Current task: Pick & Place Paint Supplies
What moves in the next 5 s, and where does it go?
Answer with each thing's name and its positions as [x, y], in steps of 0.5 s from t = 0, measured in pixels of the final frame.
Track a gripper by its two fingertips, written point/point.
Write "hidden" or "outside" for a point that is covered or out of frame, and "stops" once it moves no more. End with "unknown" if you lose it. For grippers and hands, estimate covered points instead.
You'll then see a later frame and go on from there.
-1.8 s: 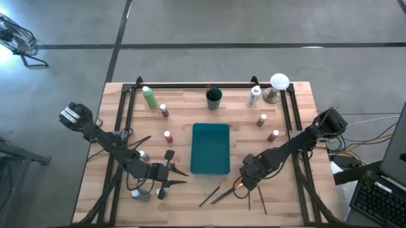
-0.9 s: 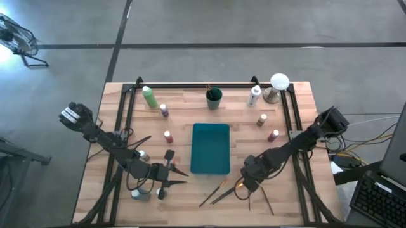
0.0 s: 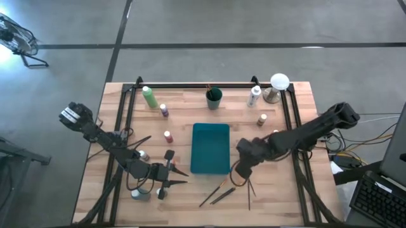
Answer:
thin dark paintbrush: [249, 179] [239, 129] [228, 88] [216, 83] hidden hidden hidden hidden hidden hidden hidden
dark green cup: [214, 99] [214, 99] [214, 99] [214, 99] [214, 99] [215, 99] [218, 103] [222, 105] [223, 105] stops
robot's right gripper: [240, 162]/[240, 162] [235, 116]/[235, 116] [222, 78]/[222, 78] [214, 73]/[214, 73] [208, 77]/[208, 77] [207, 83]/[207, 83] [209, 88]/[209, 88] [209, 89]/[209, 89] [211, 89]/[211, 89] [217, 92]/[217, 92] [220, 93]/[220, 93]

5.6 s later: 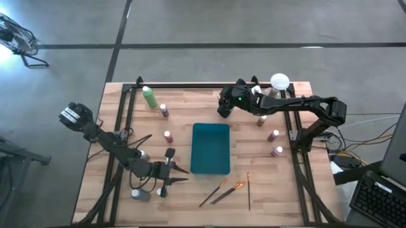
robot's left gripper: [190, 173]/[189, 179] [190, 173]/[189, 179] [190, 173]/[189, 179] [187, 152]/[189, 158] [183, 149]/[185, 154] [183, 149]/[184, 155] [183, 155]/[184, 160] stops
robot's right gripper: [220, 94]/[220, 93] [222, 90]/[225, 85] [230, 100]/[232, 93] [230, 99]/[231, 93] [230, 98]/[231, 95] [230, 99]/[231, 95] [228, 101]/[230, 95] [232, 118]/[234, 113] [251, 144]/[254, 140] [250, 162]/[255, 158] [248, 169]/[254, 165]

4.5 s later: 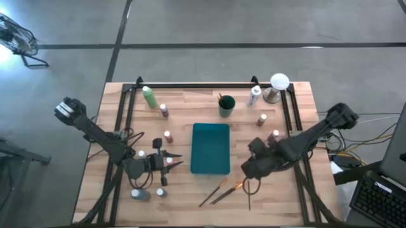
thin orange-tipped paintbrush: [249, 191] [249, 191] [249, 191] [249, 191] [249, 191] [250, 190] [256, 186] [262, 182] [258, 163] hidden [242, 100]
robot's right gripper: [250, 162]/[255, 158] [248, 169]/[254, 165] [246, 174]/[254, 171] [245, 175]/[252, 172] [246, 175]/[251, 173] [248, 174]/[249, 173] [250, 173]/[250, 173] [253, 166]/[253, 166] [252, 150]/[252, 150] [251, 117]/[251, 117] [241, 88]/[241, 88]

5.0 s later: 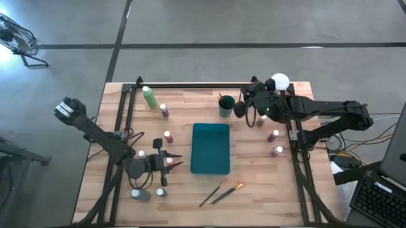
thin orange-tipped paintbrush: [242, 100] [233, 93] hidden hidden hidden hidden hidden hidden [223, 103] stops
robot's right gripper: [241, 88]/[241, 88] [232, 80]/[232, 80] [225, 83]/[225, 83] [222, 88]/[222, 88] [223, 93]/[223, 93] [222, 95]/[222, 95] [222, 95]/[222, 95] [218, 92]/[222, 89] [222, 89]/[227, 83] [235, 133]/[236, 129] [255, 175]/[255, 173]

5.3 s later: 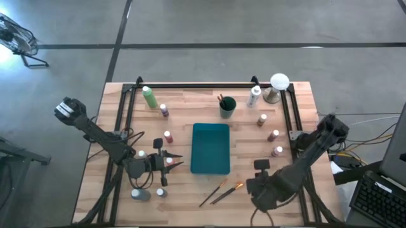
wide orange-tipped paintbrush: [228, 194] [229, 194] [229, 194] [229, 194] [228, 194] [230, 193] [230, 191] [226, 186] [222, 181] [215, 174] [208, 167]
robot's left gripper: [183, 156]/[183, 162] [182, 156]/[183, 162] [182, 156]/[183, 161] [182, 156]/[183, 161] [182, 156]/[183, 161] [182, 156]/[183, 161] [183, 157]/[183, 162] [187, 173]/[184, 177] [192, 165]/[189, 170] [196, 168]/[191, 177] [199, 164]/[195, 172]
robot's right gripper: [257, 186]/[256, 182] [249, 192]/[247, 185] [245, 188]/[244, 183] [244, 186]/[243, 183] [243, 185]/[242, 180] [244, 182]/[244, 182] [247, 182]/[247, 182] [238, 170]/[238, 170] [233, 160]/[233, 160] [227, 150]/[227, 150] [218, 149]/[218, 149]

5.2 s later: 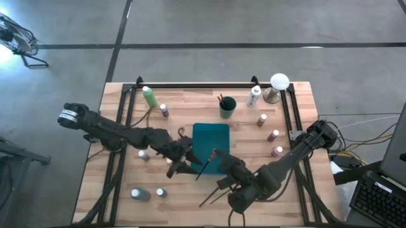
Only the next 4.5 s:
wide orange-tipped paintbrush: [206, 165] [205, 167] [204, 169] [201, 167] [201, 168] [202, 165] [207, 155] [209, 151] stops
robot's left gripper: [203, 165]/[199, 174] [209, 162]/[205, 171] [210, 161]/[206, 170] [209, 162]/[205, 170] [209, 163]/[208, 165] [209, 163]/[208, 164] [211, 159]/[210, 160] [215, 149]/[215, 150] stops
robot's right gripper: [216, 149]/[216, 149] [214, 153]/[214, 153] [213, 152]/[213, 152] [210, 151]/[210, 151] [209, 151]/[209, 151] [210, 152]/[210, 152] [225, 154]/[226, 150] [237, 133]/[240, 129] [237, 139]/[238, 134] [229, 143]/[230, 138]

